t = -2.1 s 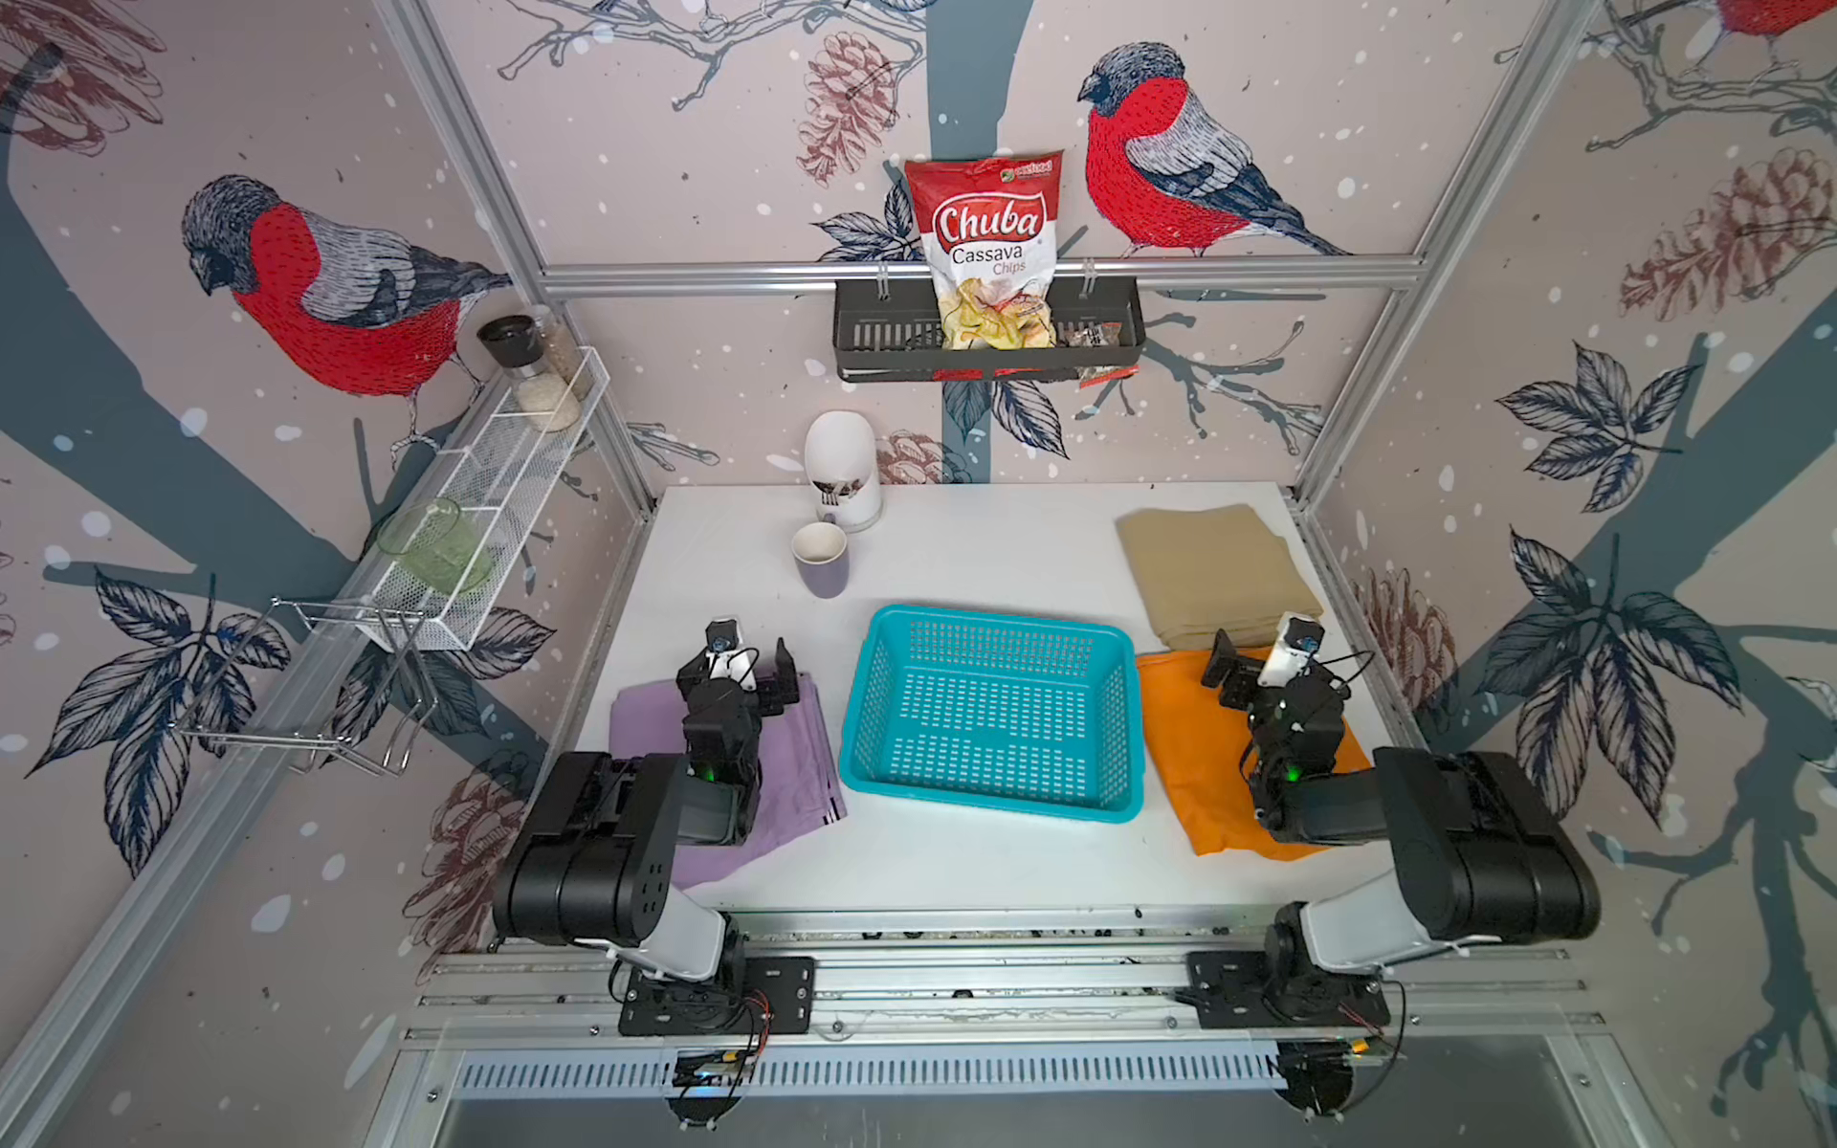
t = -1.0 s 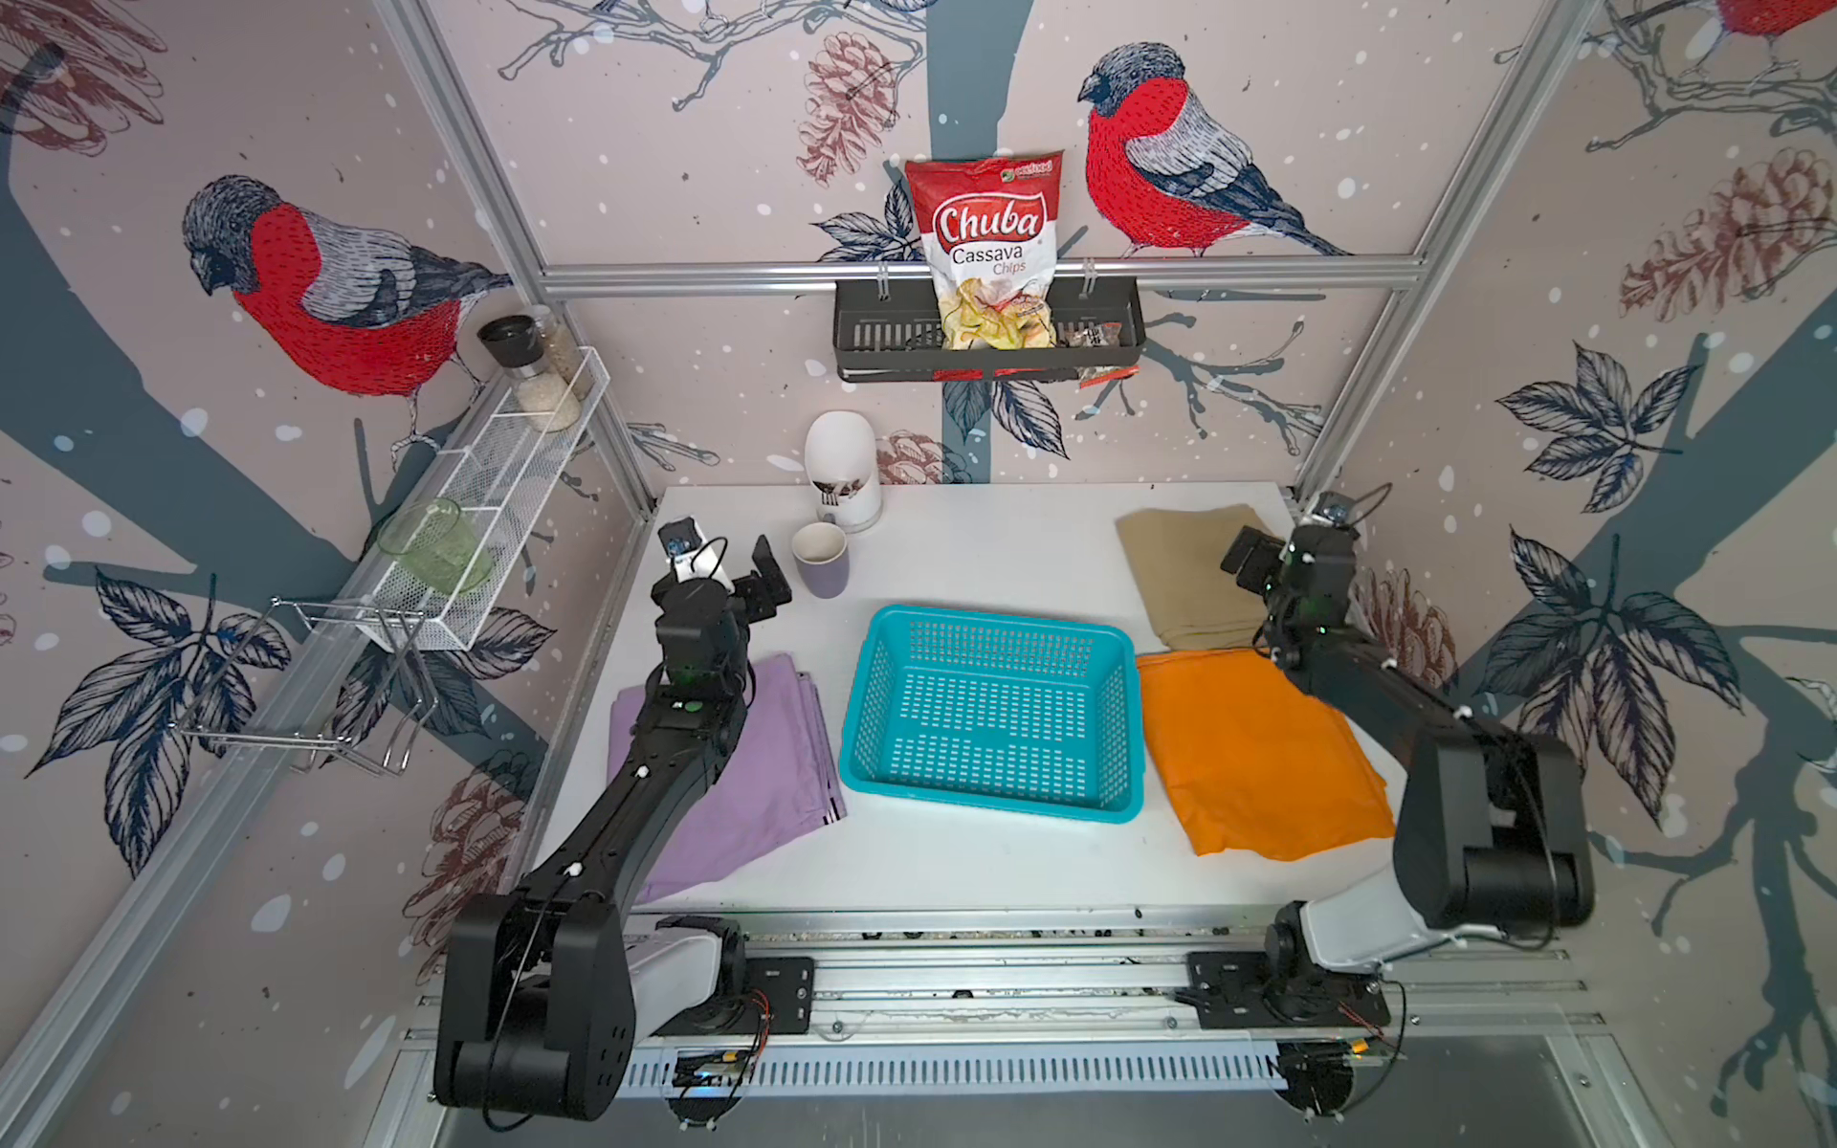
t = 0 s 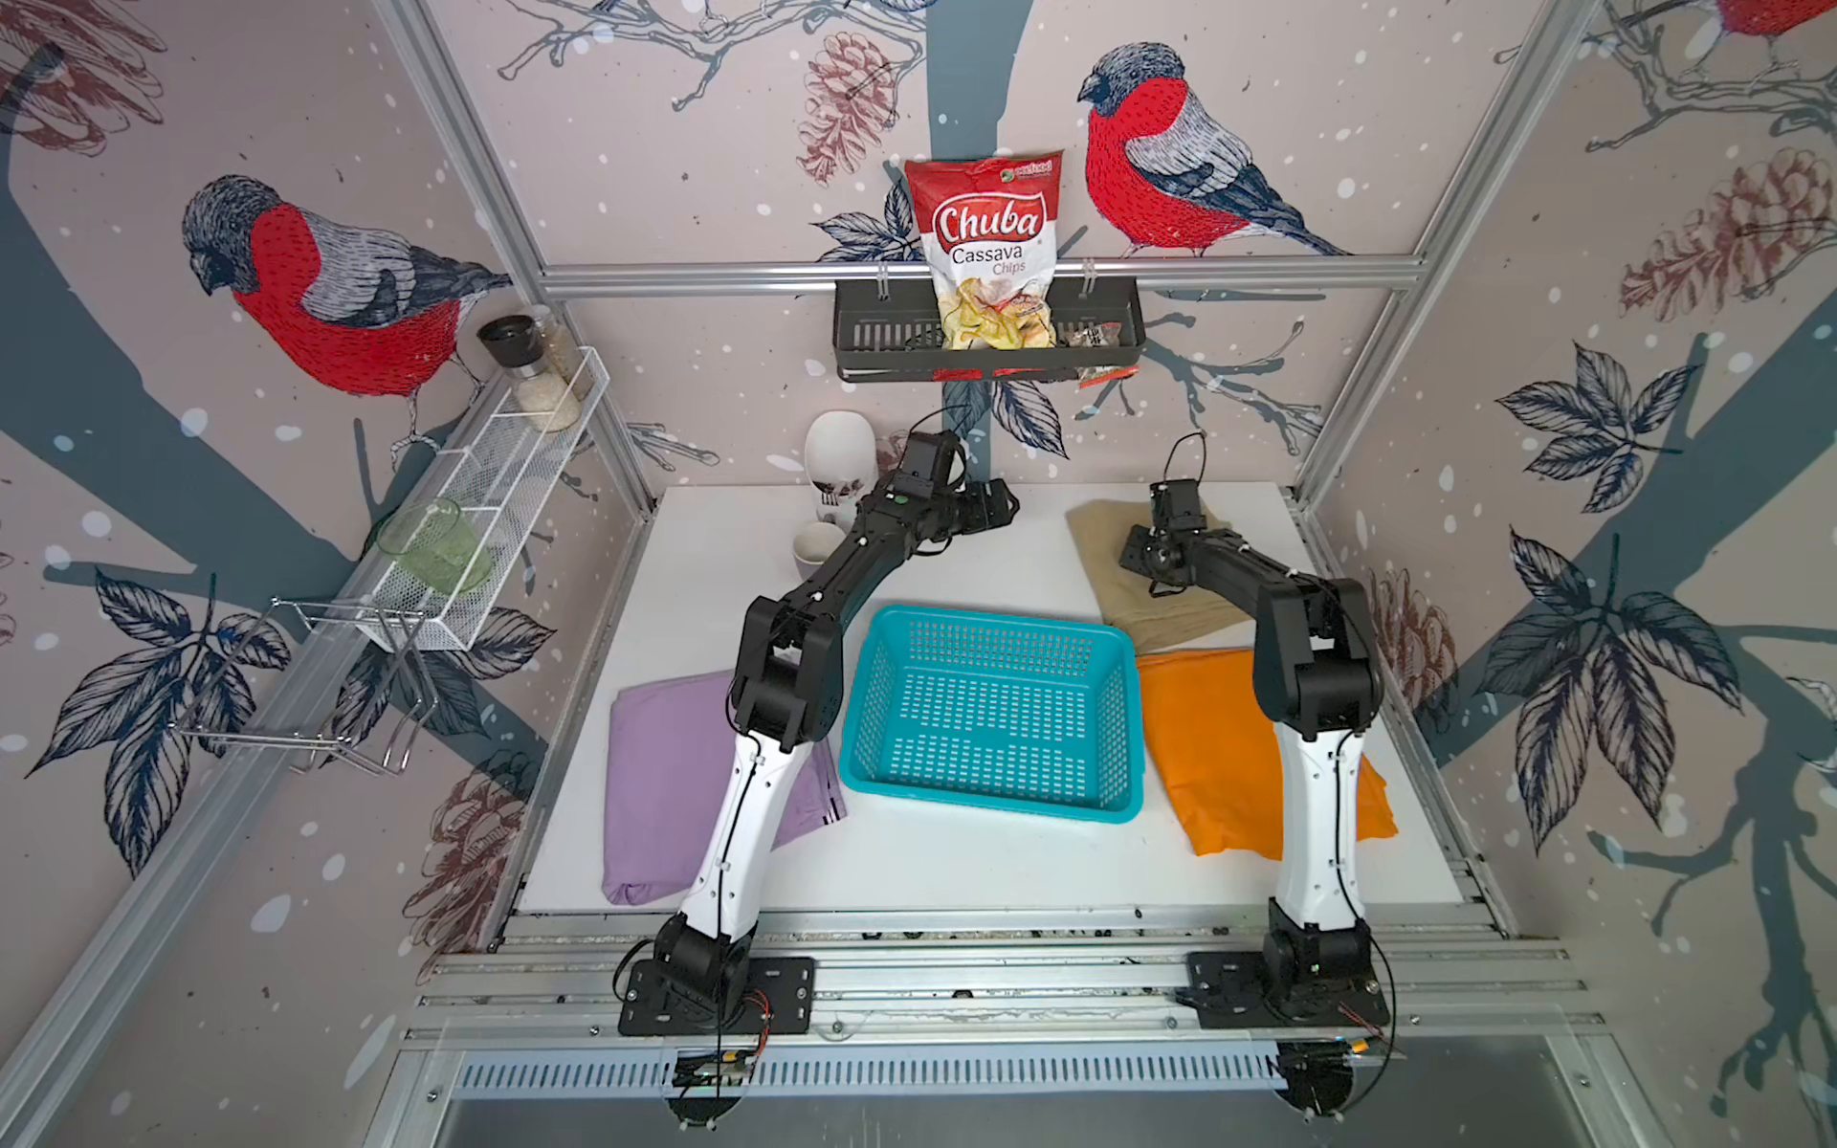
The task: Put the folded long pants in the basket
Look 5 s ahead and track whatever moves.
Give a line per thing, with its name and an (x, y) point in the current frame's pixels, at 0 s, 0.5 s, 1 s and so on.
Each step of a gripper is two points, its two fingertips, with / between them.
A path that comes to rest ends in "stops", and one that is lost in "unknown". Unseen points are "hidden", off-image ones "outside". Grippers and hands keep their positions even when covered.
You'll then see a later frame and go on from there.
tan folded pants: (1162, 571) (1099, 559) (1099, 557) (1094, 556) (1068, 554) (1057, 552) (1060, 534) (1042, 548) (1006, 636) (990, 701) (987, 713)
robot's left gripper: (969, 516)/(1017, 503) (973, 545)/(1019, 528) (978, 563)/(1020, 542) (980, 565)/(1022, 542) (984, 560)/(1023, 537) (1006, 552)/(1007, 551) (1011, 517)/(1016, 513) (1005, 492)/(1011, 489) (949, 605)/(955, 603) (923, 675)/(929, 674) (922, 692)/(930, 691)
robot's right gripper: (1124, 557)/(1147, 566) (1063, 539)/(1088, 553) (1161, 528)/(1199, 551) (1137, 546)/(1166, 569) (1121, 559)/(1126, 564) (1105, 563)/(1110, 569) (1120, 503)/(1125, 510) (1094, 525)/(1102, 530) (1050, 623)/(1061, 625) (1054, 711)/(1064, 716) (1052, 721)/(1061, 728)

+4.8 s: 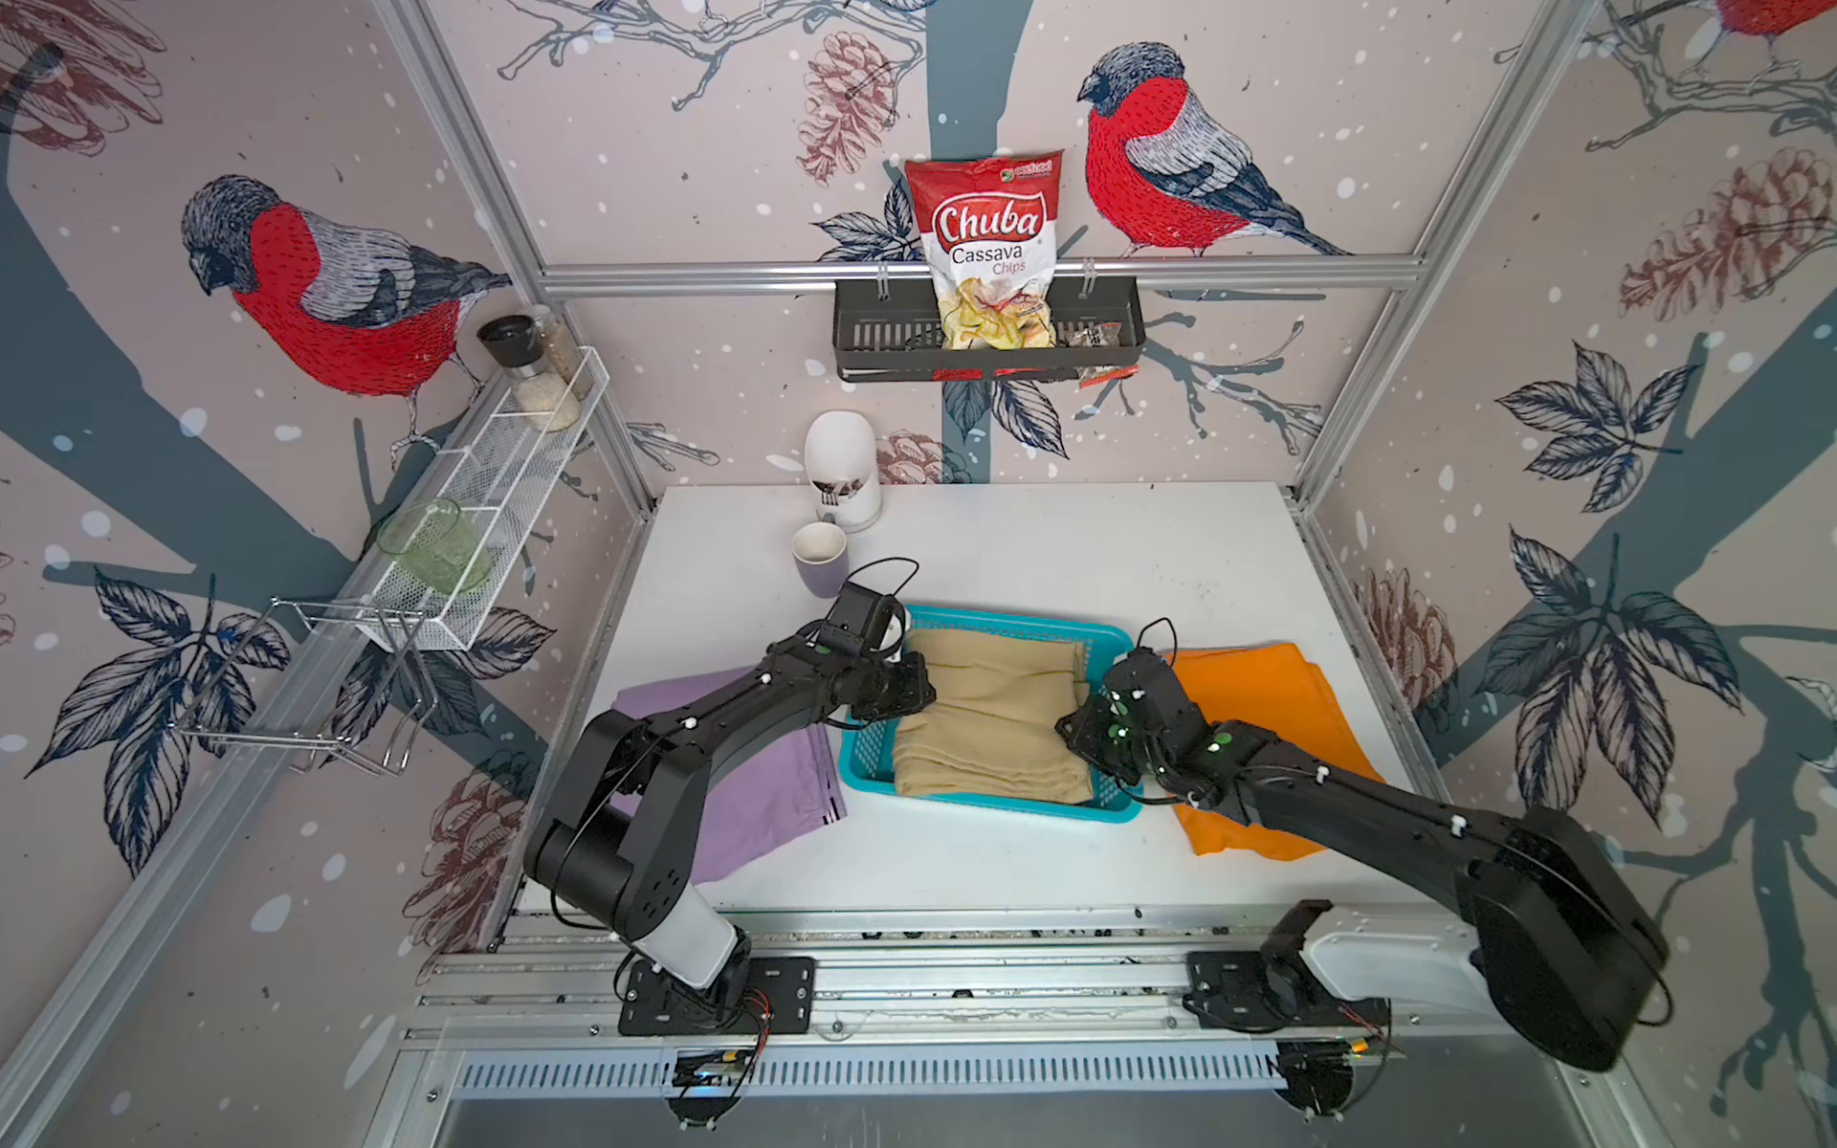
tan folded pants: (990, 715) (982, 709) (976, 709) (973, 703) (1019, 623) (1015, 578) (1013, 560) stops
orange folded pants: (1260, 749) (1260, 749) (1260, 749) (1260, 749) (1260, 749) (1260, 749) (1260, 749) (1258, 748) (1240, 742) (1120, 721) (1082, 729)
teal plastic basket: (993, 709) (984, 700) (982, 700) (973, 695) (1022, 617) (1022, 572) (1022, 554) stops
robot's left gripper: (923, 696)/(930, 694) (917, 690)/(927, 688) (908, 624)/(960, 614) (895, 620)/(946, 605) (892, 632)/(943, 616) (893, 644)/(943, 628) (917, 664)/(966, 650) (952, 691)/(997, 675) (954, 688)/(999, 672) (927, 703)/(974, 686) (932, 702)/(978, 684)
robot's right gripper: (1060, 725)/(1070, 731) (1039, 713)/(1063, 726) (1068, 663)/(1108, 677) (1095, 709)/(1105, 712) (1134, 615)/(1143, 618) (1115, 559)/(1123, 560) (1163, 521)/(1207, 539) (1196, 678)/(1236, 699) (1146, 734)/(1175, 746) (1020, 715)/(1047, 721) (1049, 647)/(1092, 660)

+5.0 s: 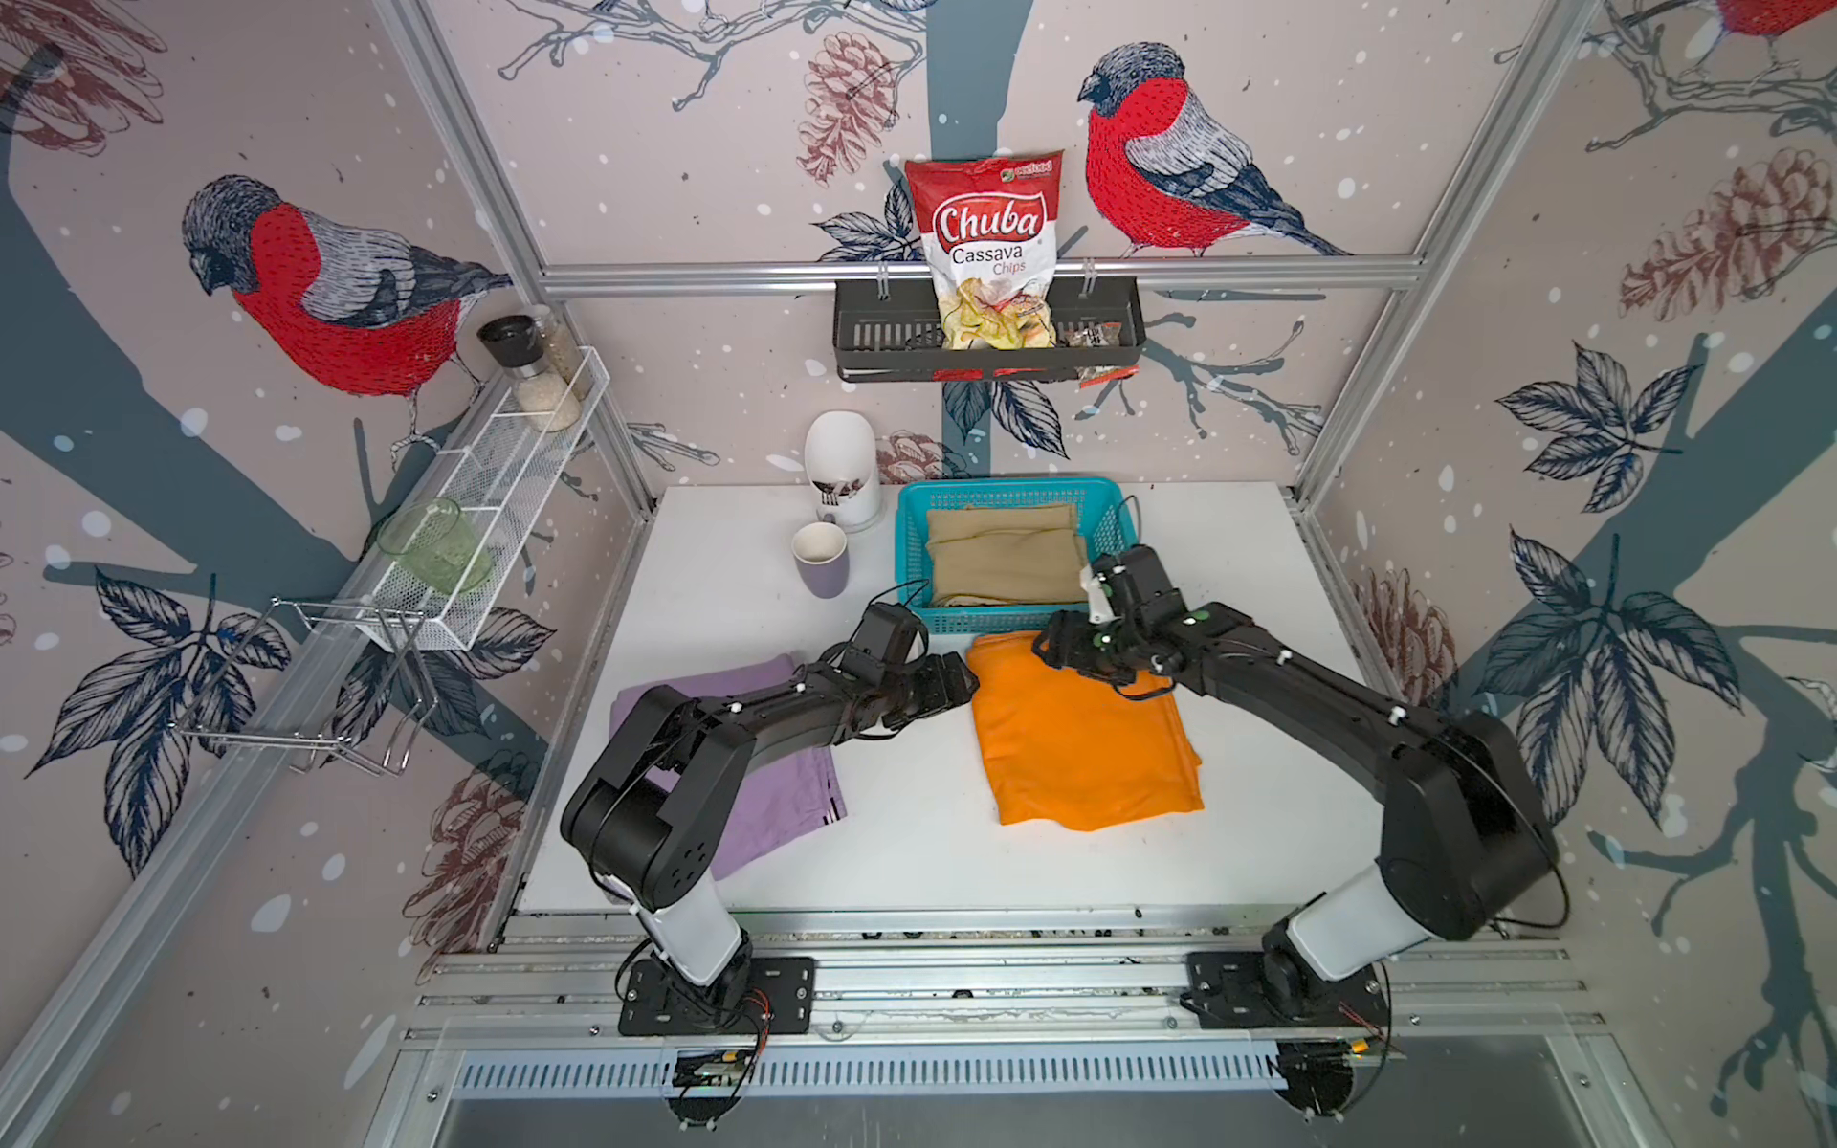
orange folded pants: (1082, 729) (1082, 729) (1080, 727) (1063, 734) (1045, 744) (1036, 749) (1044, 746) (1081, 712) (1095, 601) (1044, 534) (1018, 537)
robot's left gripper: (932, 702)/(977, 683) (938, 701)/(984, 683) (941, 699)/(986, 681) (938, 700)/(984, 683) (912, 713)/(962, 697) (936, 716)/(972, 703) (966, 708)/(973, 705) (1040, 664)/(1047, 663) (1018, 552)/(1025, 549) (974, 488)/(980, 484) (947, 502)/(952, 498)
robot's right gripper: (1034, 647)/(1075, 659) (1147, 687)/(1198, 718) (1123, 692)/(1170, 714) (1093, 703)/(1103, 707) (1085, 724)/(1095, 730) (1099, 733)/(1109, 741) (1097, 732)/(1107, 740) (1125, 684)/(1136, 691) (1152, 574)/(1163, 581) (1098, 502)/(1107, 508) (1070, 521)/(1078, 527)

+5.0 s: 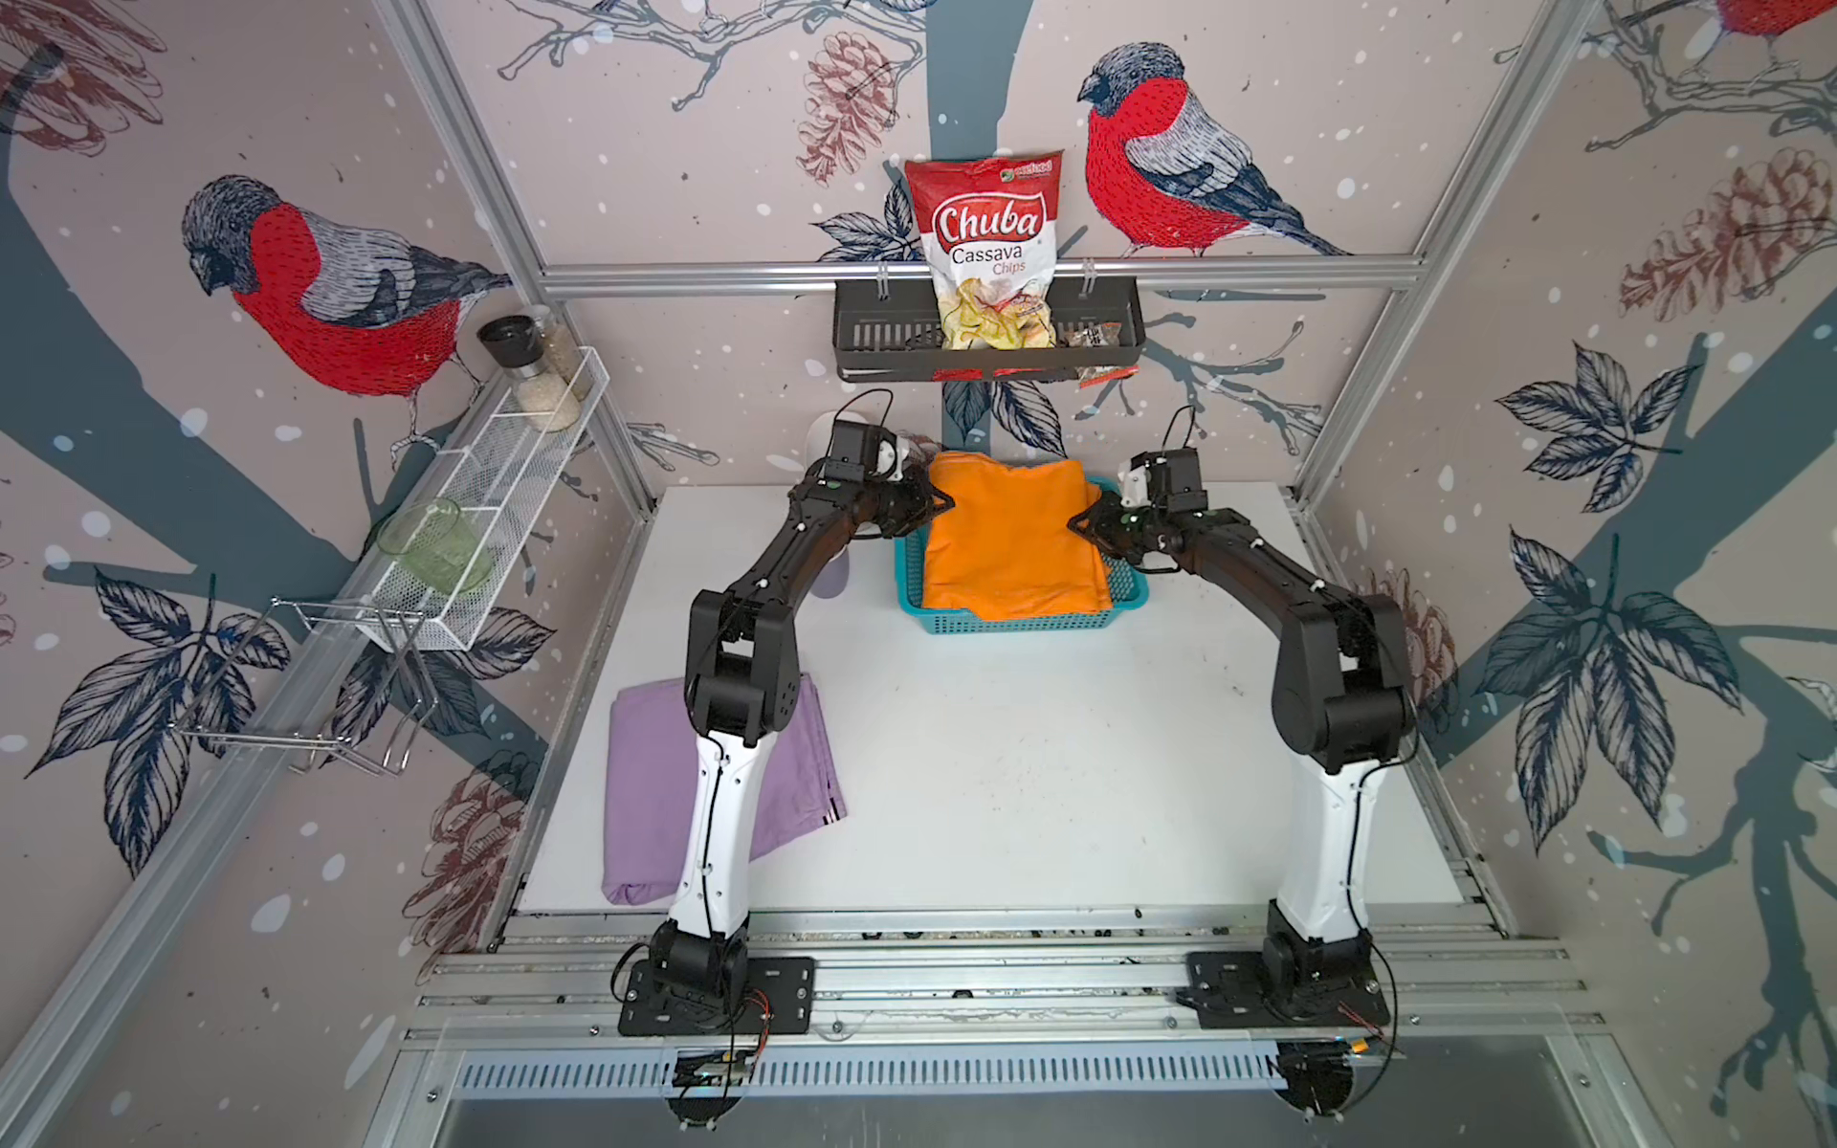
purple folded pants: (718, 772) (718, 772) (718, 772) (718, 772) (718, 772) (742, 765) (805, 747) (884, 732) (899, 731) (908, 729) (933, 732)
robot's left gripper: (946, 504)/(951, 500) (942, 530)/(948, 526) (937, 523)/(957, 515) (931, 482)/(970, 465) (826, 592)/(871, 572) (771, 724)/(787, 712) (854, 729)/(856, 728) (974, 700)/(976, 699) (916, 689)/(917, 688) (915, 719)/(917, 718) (896, 682)/(930, 663)
robot's right gripper: (1070, 522)/(1078, 528) (1067, 548)/(1076, 553) (1069, 532)/(1085, 539) (1072, 495)/(1104, 505) (953, 614)/(991, 613) (918, 655)/(956, 654) (1005, 658)/(1042, 666) (1010, 699)/(1049, 712) (977, 705)/(1021, 720) (960, 702)/(986, 711) (1006, 717)/(1012, 719)

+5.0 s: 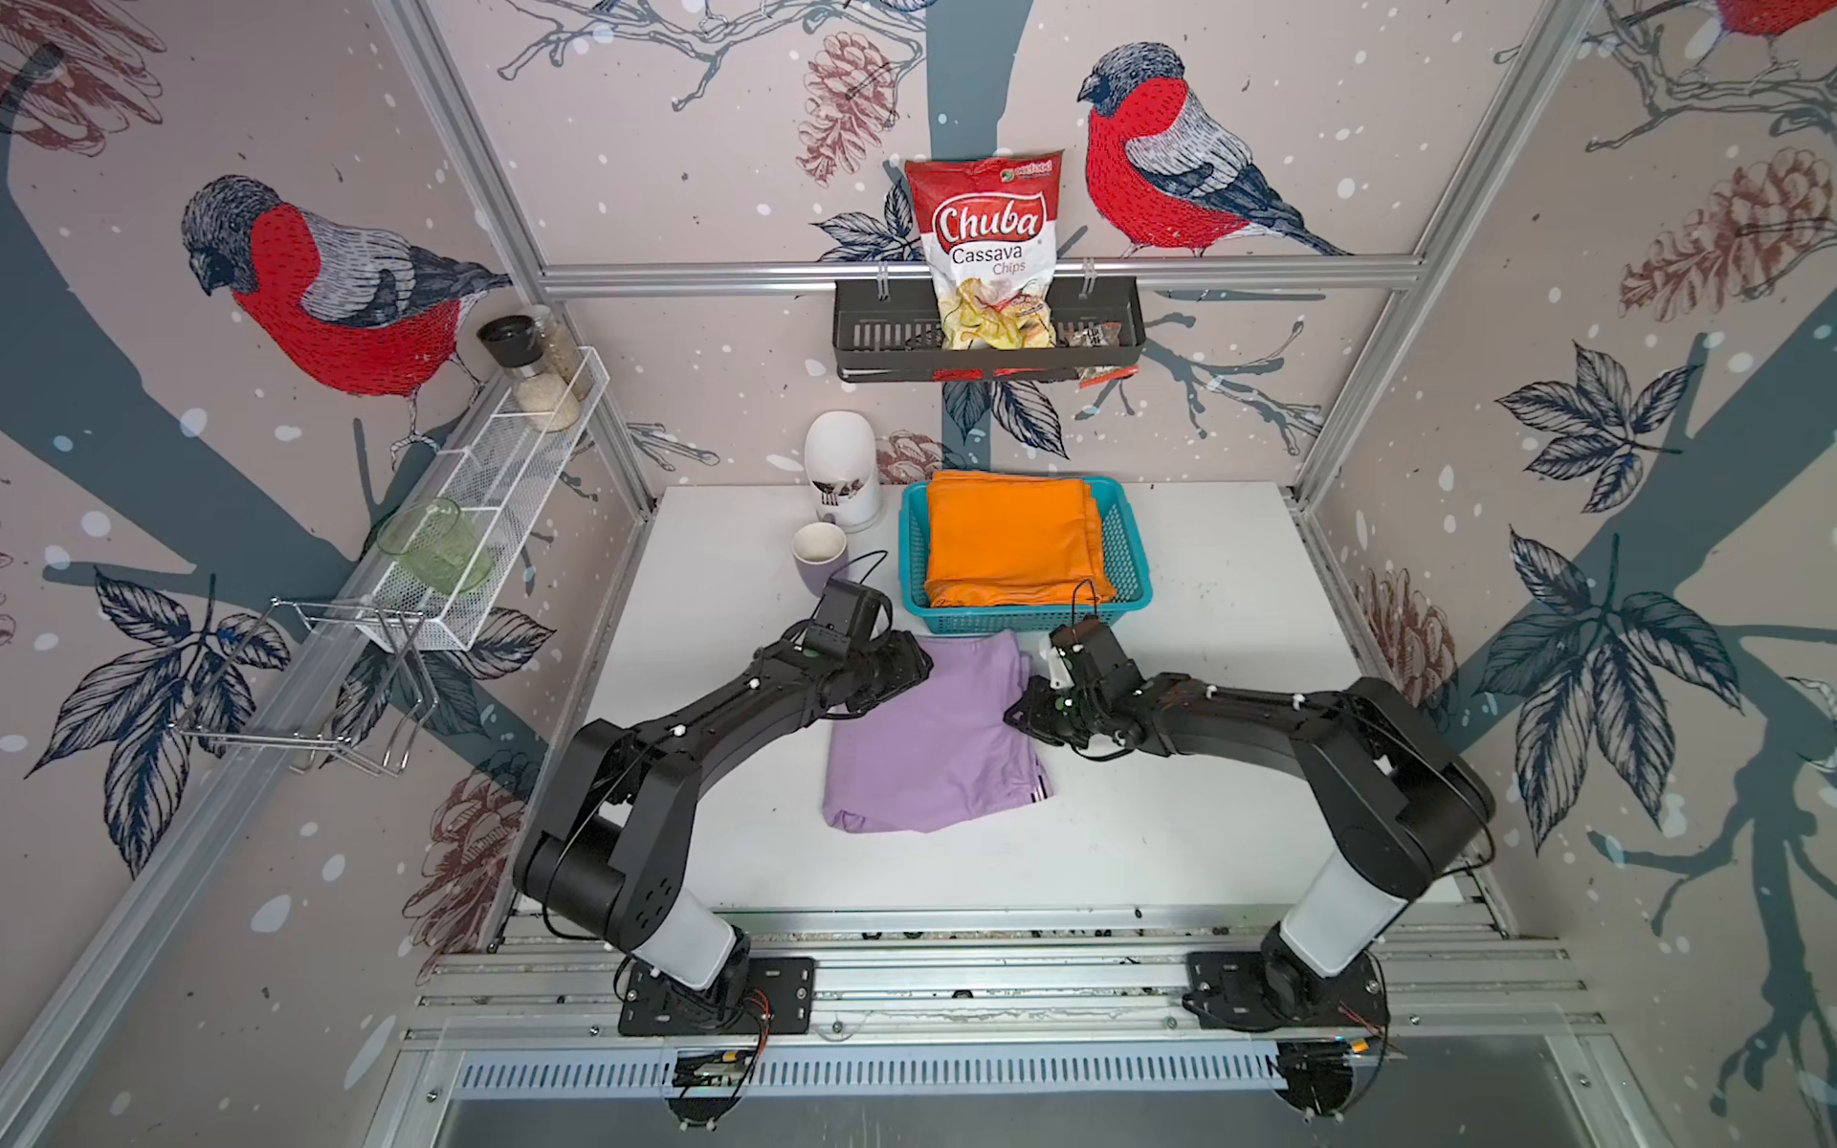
purple folded pants: (933, 732) (964, 735) (964, 734) (970, 716) (1011, 620) (1031, 537) (1030, 519) (1020, 541) stops
robot's left gripper: (896, 682)/(930, 663) (863, 720)/(907, 694) (884, 724)/(903, 712) (928, 700)/(933, 698) (960, 604)/(965, 602) (985, 490)/(990, 488) (952, 493)/(957, 490) (947, 545)/(952, 543) (946, 537)/(952, 534) (915, 514)/(956, 499) (809, 624)/(862, 628)
robot's right gripper: (1006, 717)/(1012, 719) (1040, 730)/(1045, 732) (1038, 731)/(1043, 734) (1024, 715)/(1030, 717) (1056, 631)/(1062, 634) (1110, 508)/(1114, 512) (1086, 512)/(1089, 516) (1087, 557)/(1091, 560) (1091, 534)/(1108, 543) (1120, 490)/(1158, 501) (1162, 627)/(1217, 629)

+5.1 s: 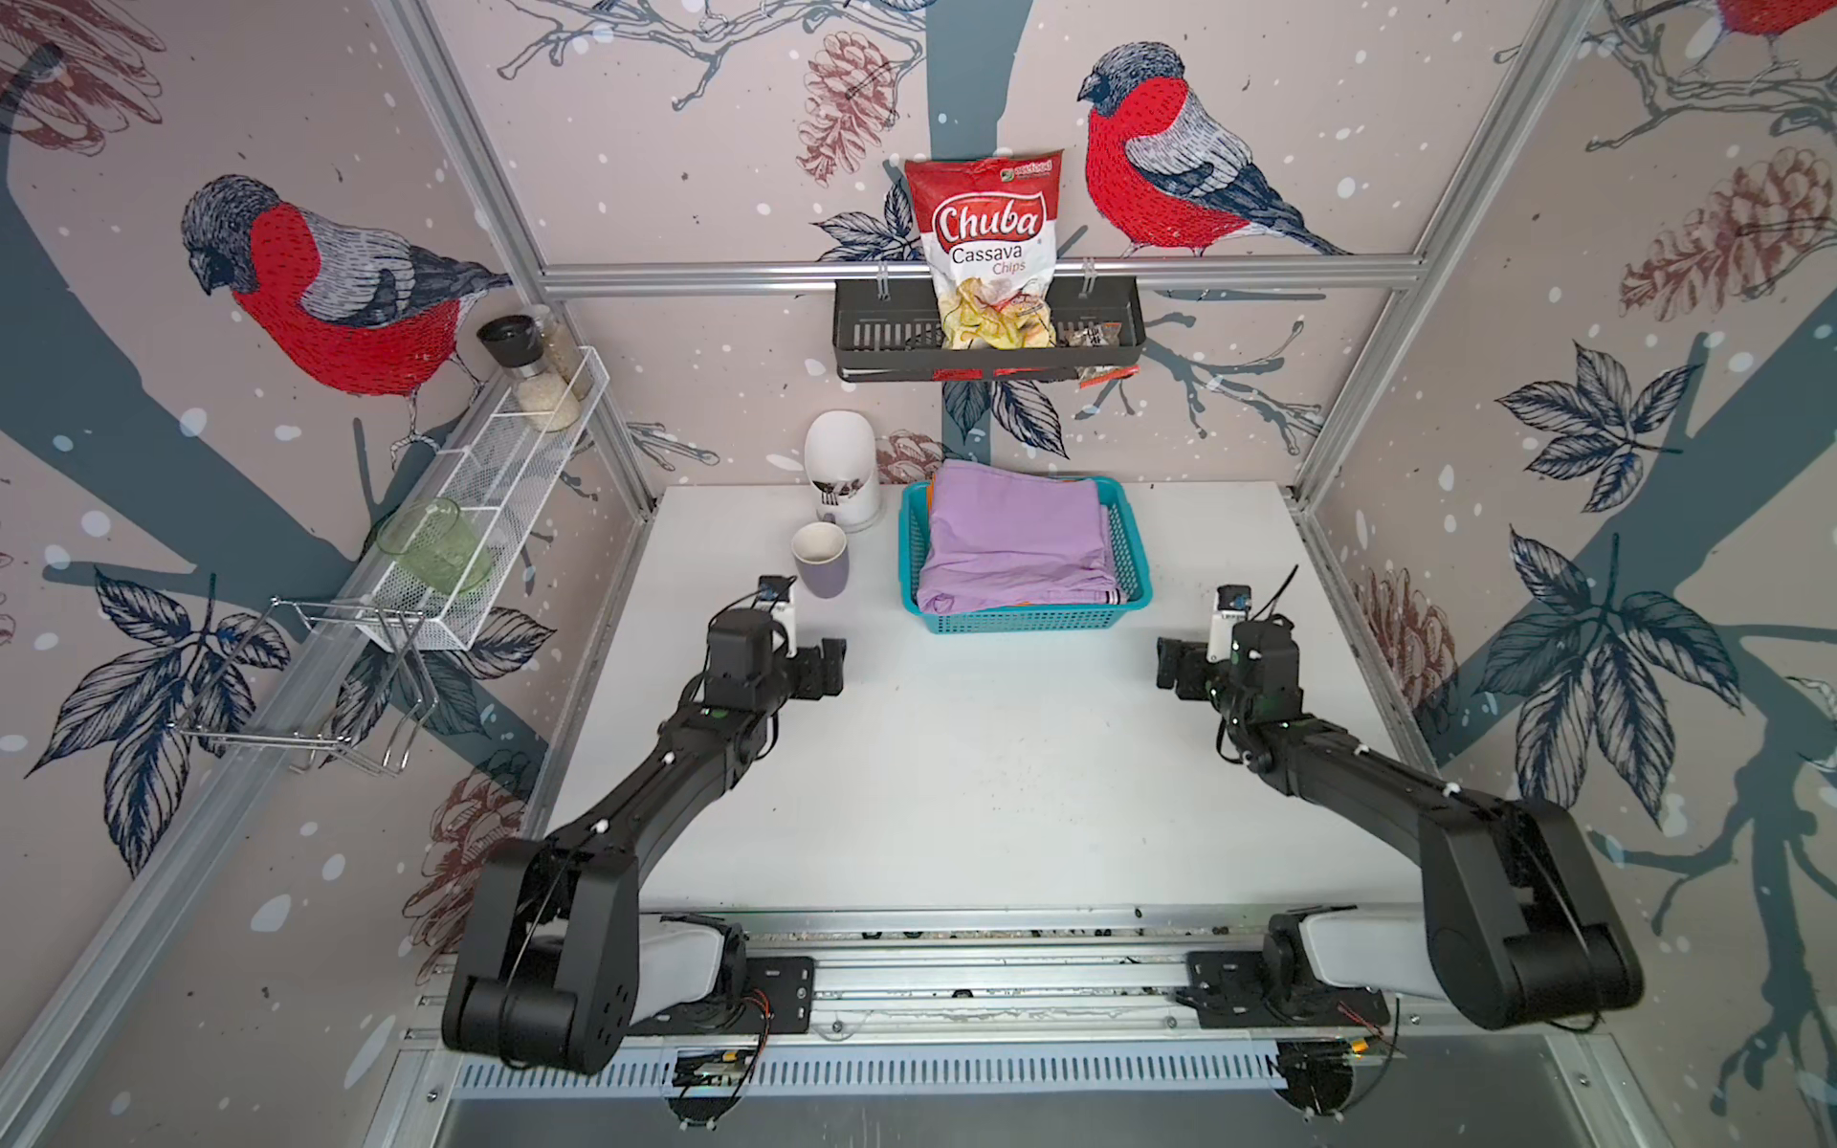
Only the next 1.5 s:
robot's left gripper: (783, 642)/(844, 644) (730, 647)/(794, 645) stops
robot's right gripper: (1160, 642)/(1223, 644) (1169, 632)/(1236, 634) (1234, 650)/(1308, 669) (1215, 633)/(1285, 644)

